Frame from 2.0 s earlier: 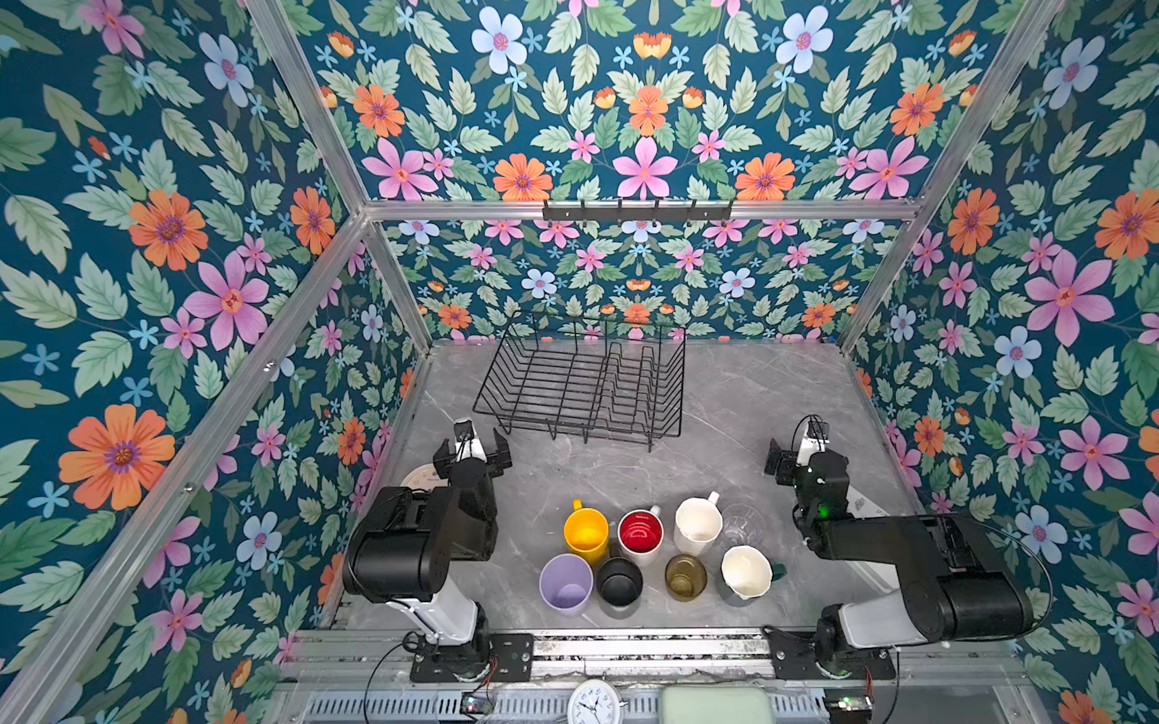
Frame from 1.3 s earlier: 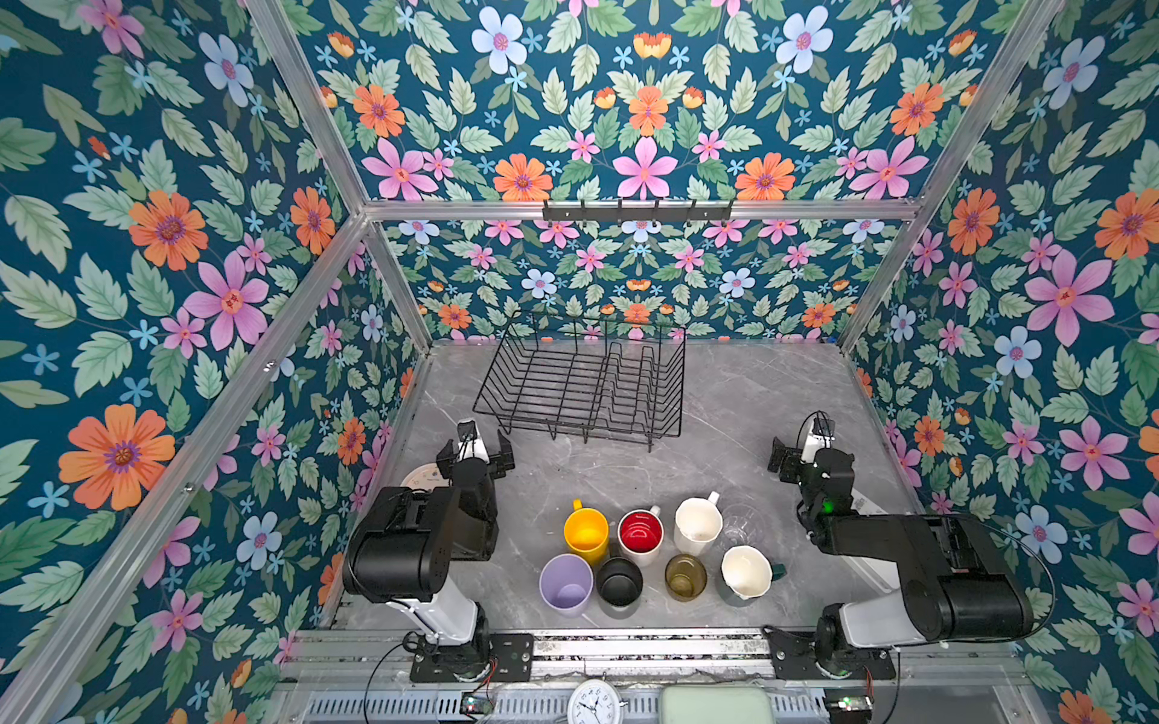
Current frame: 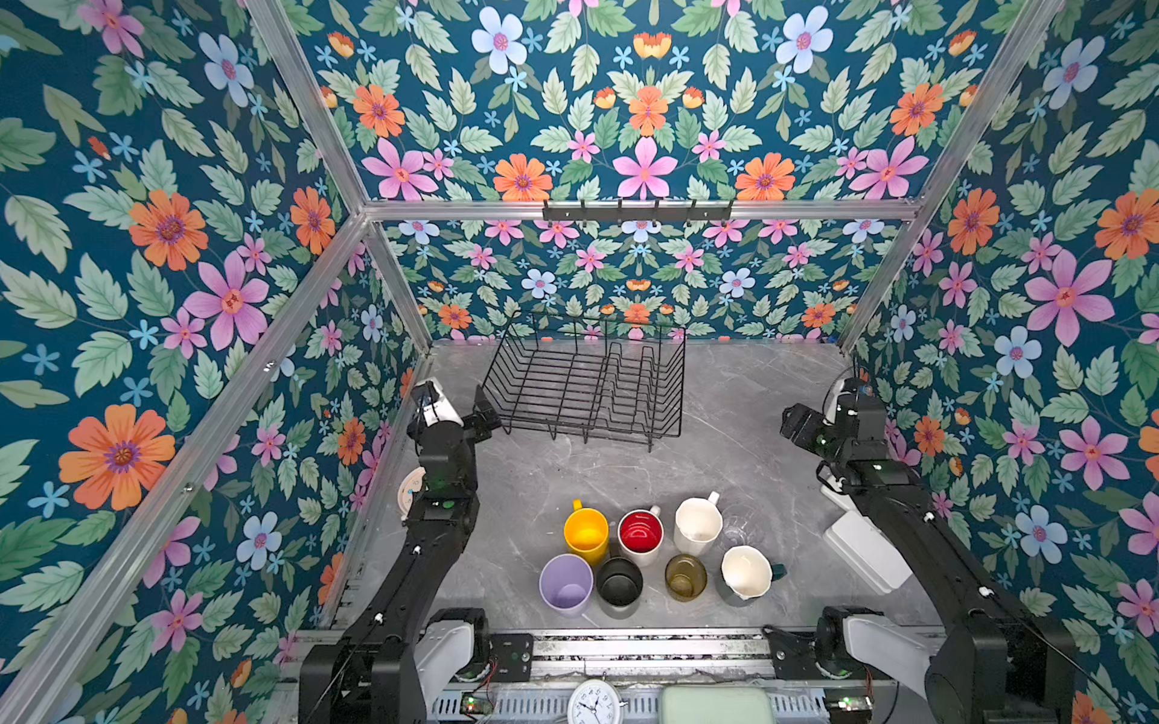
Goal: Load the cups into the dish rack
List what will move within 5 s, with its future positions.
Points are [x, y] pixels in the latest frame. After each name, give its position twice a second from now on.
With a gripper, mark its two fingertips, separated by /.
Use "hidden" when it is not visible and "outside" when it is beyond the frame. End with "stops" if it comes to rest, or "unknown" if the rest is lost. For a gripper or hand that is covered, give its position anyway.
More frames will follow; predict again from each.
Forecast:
black wire dish rack: [585, 382] [585, 382] [585, 382] [585, 382] [587, 382] [595, 389] [616, 397] [631, 405] [634, 411] stops
robot's left gripper: [430, 406]/[477, 388] [430, 373]/[480, 359] [427, 366]/[479, 353] [429, 368]/[480, 355] [431, 369]/[483, 357] [432, 369]/[483, 357] [433, 369]/[483, 357] [433, 369]/[483, 357] [433, 370]/[483, 357] [433, 370]/[483, 357] [422, 375]/[472, 359]
robot's right gripper: [785, 412]/[822, 430] [725, 381]/[753, 392] [681, 386]/[704, 392] [674, 389]/[689, 393] [679, 392]/[685, 394] [686, 393]/[688, 394] [714, 402]/[717, 403] [725, 411]/[728, 412] [730, 416]/[733, 416] [734, 421]/[737, 422] [738, 402]/[773, 407]

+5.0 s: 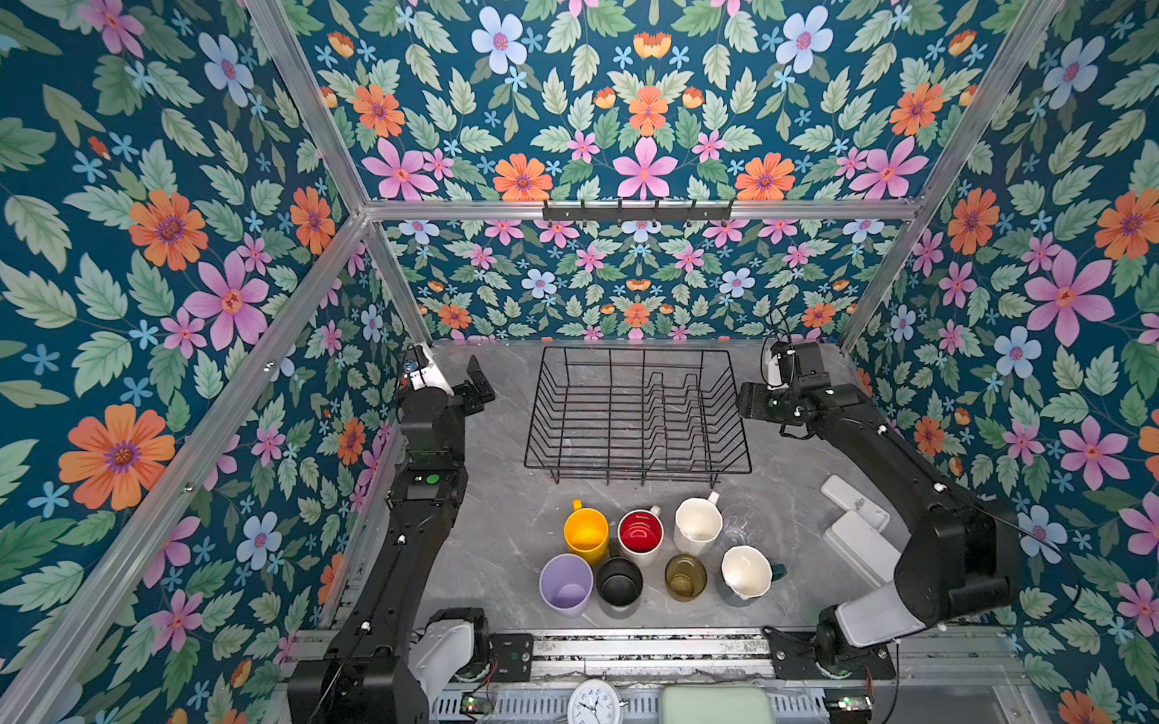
lavender plastic cup: [567, 583] [567, 583] [567, 583] [567, 583] [567, 583] [567, 583] [567, 583] [567, 582] [567, 571] [562, 539] [556, 506]
robot's left gripper: [422, 375]/[472, 359] [463, 415]/[504, 404] [503, 493]/[536, 485] [522, 543]/[551, 542] [531, 565]/[557, 568] [536, 569]/[562, 573] [540, 570]/[563, 576] [543, 570]/[556, 573] [546, 573]/[548, 574] [537, 554]/[538, 555] [519, 500]/[521, 501]
robot's right gripper: [738, 402]/[773, 407] [750, 406]/[794, 413] [747, 411]/[791, 419] [742, 413]/[785, 420] [737, 420]/[779, 427] [736, 421]/[778, 428] [734, 424]/[776, 431] [733, 427]/[775, 434] [732, 426]/[774, 433] [732, 424]/[774, 431] [737, 417]/[779, 423]

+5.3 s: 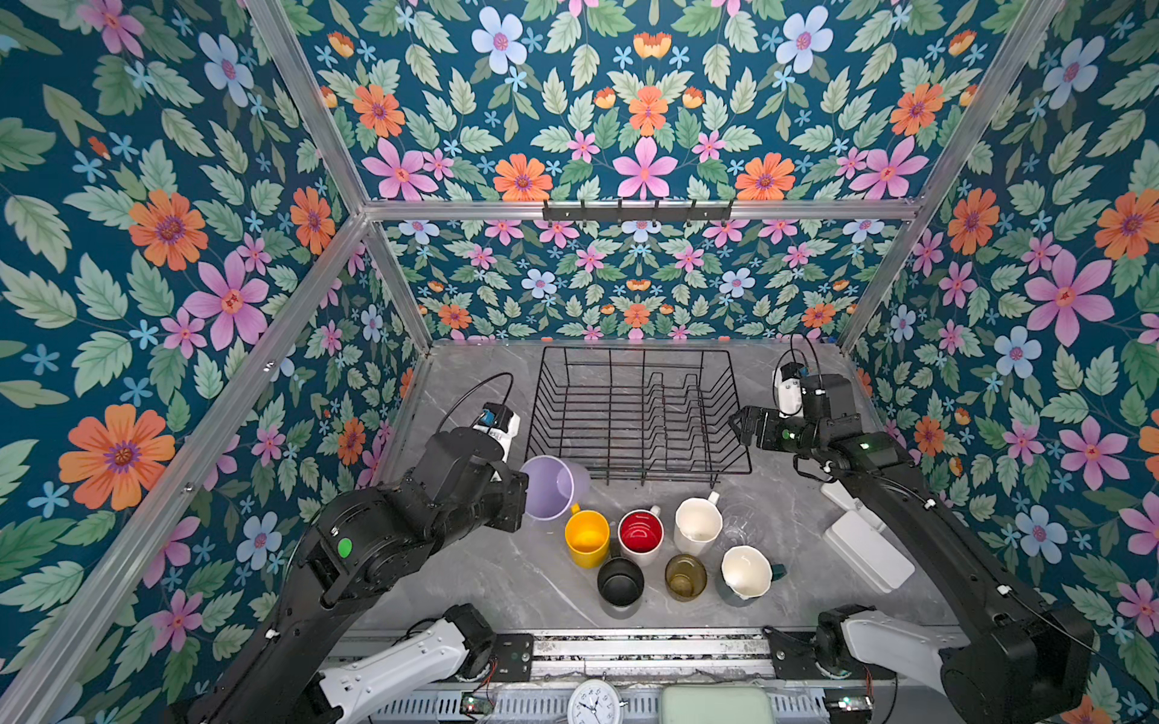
lavender plastic cup: [552, 487] [603, 447] [619, 420] [623, 413] [628, 415] [628, 416] [628, 415] [628, 414] [627, 411] [630, 396] [668, 386]
robot's left gripper: [525, 479]/[527, 480] [577, 449]/[579, 450] [572, 415]/[573, 415] [587, 405]/[587, 405] [591, 410]/[592, 411] [592, 410]/[593, 411] [592, 412]/[593, 412] [593, 409]/[593, 409] [593, 406]/[593, 406] [593, 403]/[596, 407] [579, 398]/[592, 407]
robot's right gripper: [730, 420]/[770, 426] [712, 419]/[737, 420] [705, 418]/[715, 411] [700, 405]/[705, 400] [670, 397]/[673, 394] [648, 408]/[648, 404] [634, 415]/[633, 409] [632, 415]/[630, 411] [632, 412]/[630, 409] [637, 394]/[637, 394] [678, 384]/[684, 386]

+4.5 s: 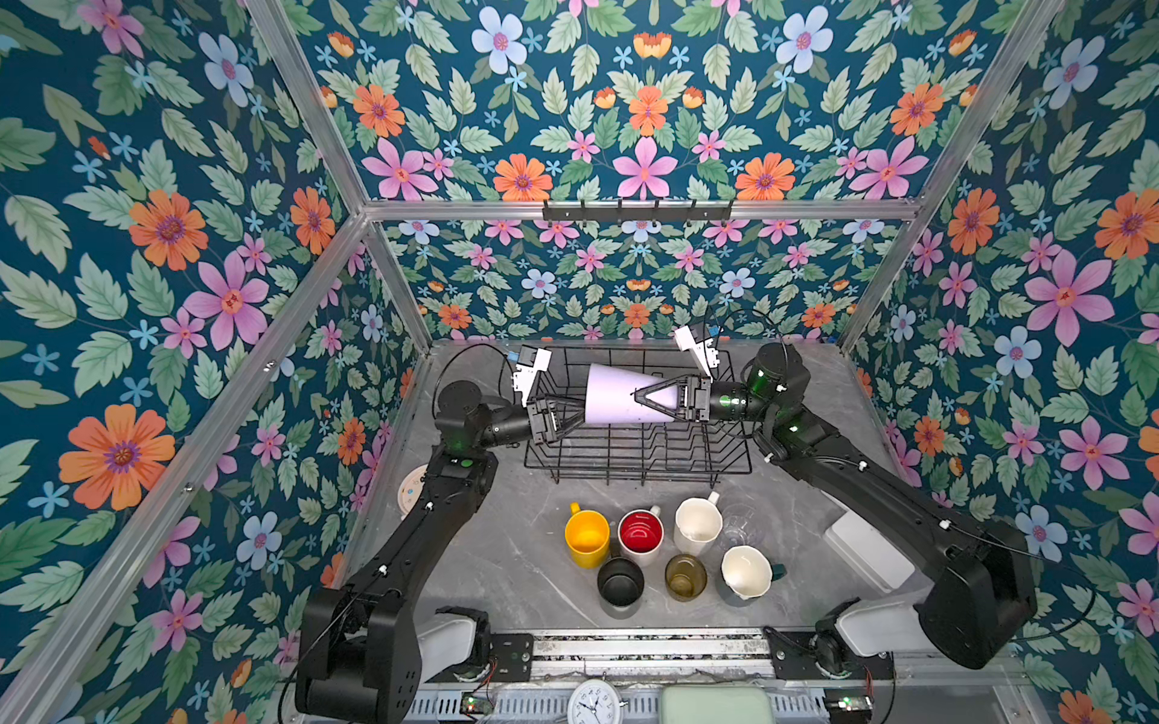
lavender plastic cup: [630, 396] [668, 386] [695, 375] [704, 360] [704, 366] [703, 375] [699, 379] stops
robot's left gripper: [593, 403]/[596, 407] [579, 398]/[592, 407] [546, 391]/[573, 397] [508, 392]/[549, 395] [493, 384]/[539, 391] [489, 391]/[536, 396] [489, 392]/[535, 397] [489, 392]/[535, 397] [488, 392]/[535, 397] [492, 397]/[537, 398] [502, 456]/[539, 447]
robot's right gripper: [637, 394]/[637, 394] [678, 384]/[684, 386] [701, 375]/[723, 377] [707, 359]/[738, 357] [701, 363]/[730, 358] [696, 373]/[723, 366] [690, 380]/[716, 373] [686, 385]/[717, 377] [686, 381]/[724, 371] [702, 397]/[745, 393] [710, 413]/[754, 412]

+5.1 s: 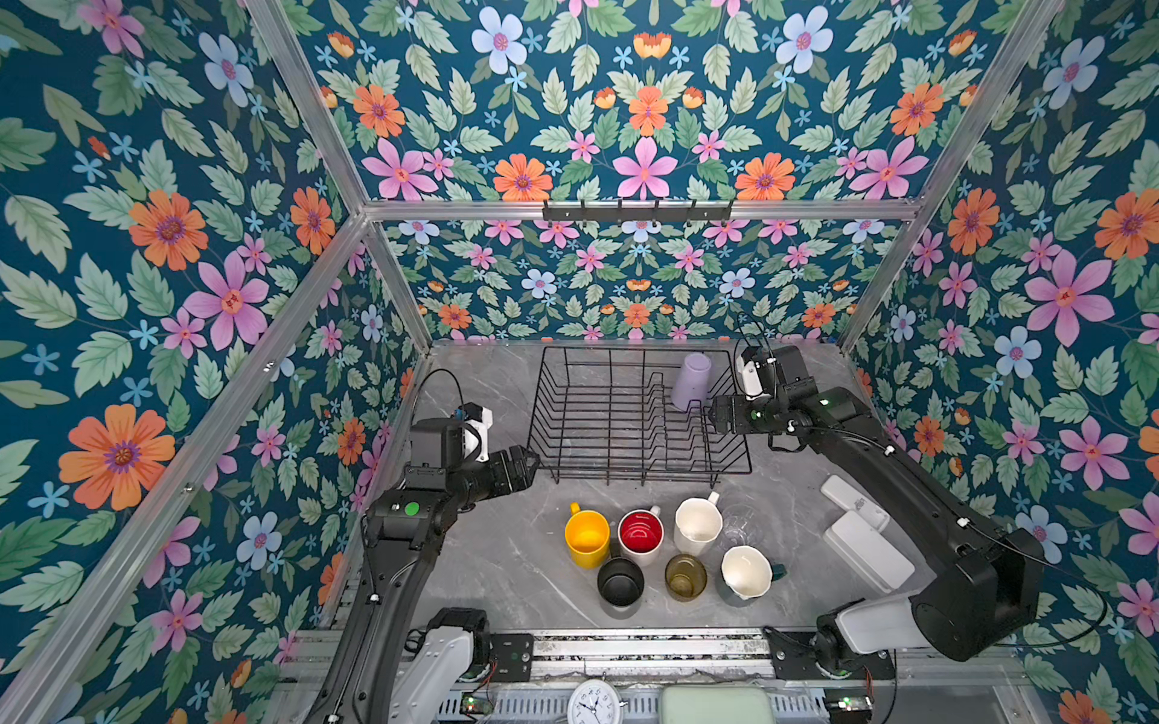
yellow mug: [587, 536] [587, 536] [587, 536] [587, 536] [587, 536] [587, 536] [587, 536] [587, 536] [588, 532] [590, 518] [593, 492]
robot's left gripper: [505, 468]/[541, 459] [513, 513]/[547, 502] [524, 525]/[555, 516] [546, 530]/[579, 525] [547, 533]/[578, 529] [555, 533]/[580, 530] [559, 531]/[577, 529] [563, 530]/[577, 529] [567, 532]/[571, 532] [557, 530]/[561, 530] [543, 486]/[546, 486]

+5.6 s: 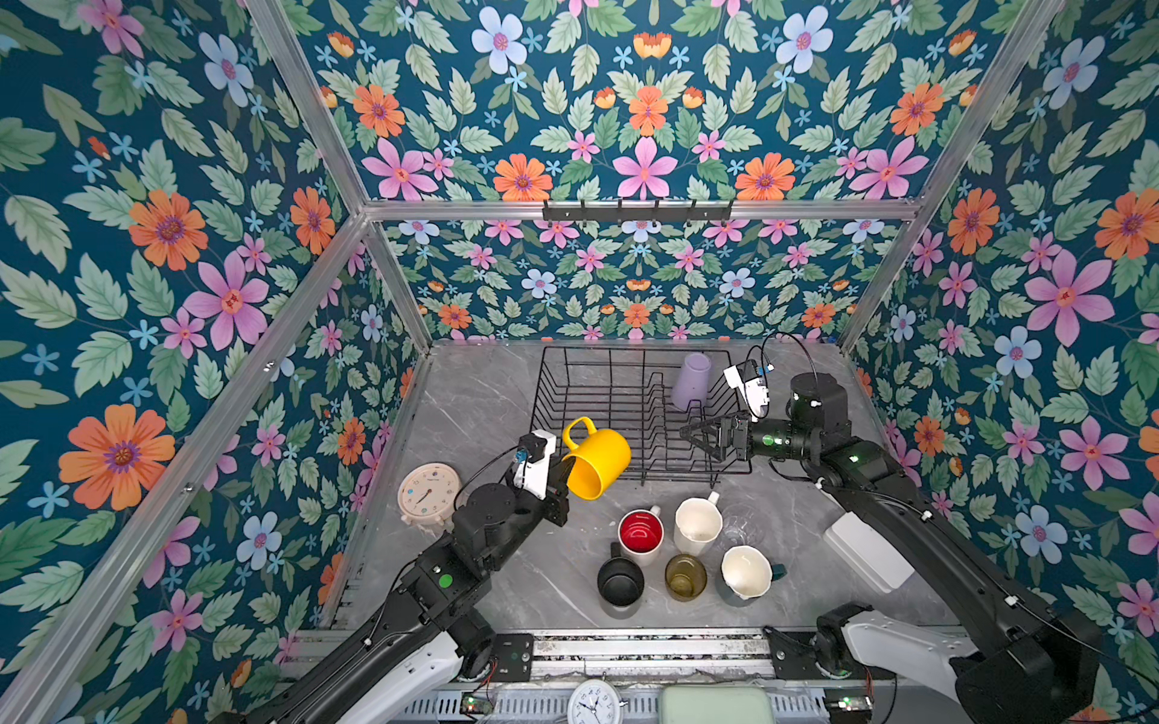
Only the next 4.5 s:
yellow mug: [596, 460] [610, 447] [618, 447] [621, 451] [621, 451] [620, 449] [620, 446] [620, 443] stops
robot's left gripper: [572, 456]/[575, 457] [578, 435]/[581, 437] [596, 437]/[598, 439] [600, 439]/[602, 441] [601, 440]/[603, 442] [602, 438]/[604, 440] [606, 437]/[607, 439] [606, 435]/[608, 437] [606, 429]/[608, 431] [598, 416]/[610, 431]
robot's right gripper: [682, 431]/[701, 425] [676, 435]/[686, 428] [661, 437]/[668, 427] [647, 442]/[654, 431] [626, 453]/[631, 441] [620, 454]/[625, 443] [622, 455]/[623, 445] [621, 453]/[623, 443] [620, 442]/[624, 434] [620, 442]/[629, 436]

